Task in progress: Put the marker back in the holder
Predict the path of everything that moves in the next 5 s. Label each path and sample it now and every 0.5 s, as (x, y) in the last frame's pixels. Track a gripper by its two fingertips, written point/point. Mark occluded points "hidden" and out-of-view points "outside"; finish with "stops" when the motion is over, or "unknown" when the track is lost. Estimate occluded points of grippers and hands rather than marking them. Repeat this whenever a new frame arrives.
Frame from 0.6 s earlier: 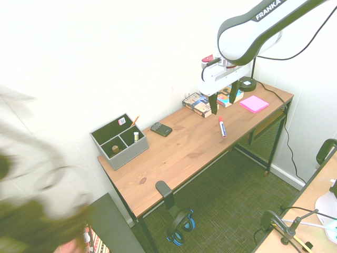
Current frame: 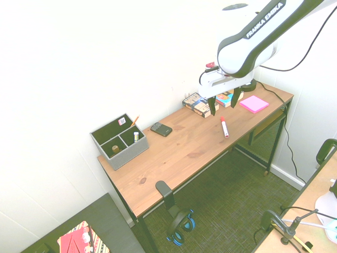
white marker with red cap: (224, 127) (224, 127) (224, 128) (223, 128) (222, 128) (206, 122) (168, 114) (128, 123) (118, 128) (114, 127) (110, 128)
robot gripper: (214, 116)/(232, 108) (214, 122)/(232, 117) (214, 128)/(233, 126) (216, 129)/(229, 128) (219, 130)/(224, 129) (204, 123)/(208, 123) (166, 114)/(170, 116) (124, 123)/(129, 125) (115, 129)/(118, 132) (110, 128)/(115, 130) (109, 123)/(117, 126)

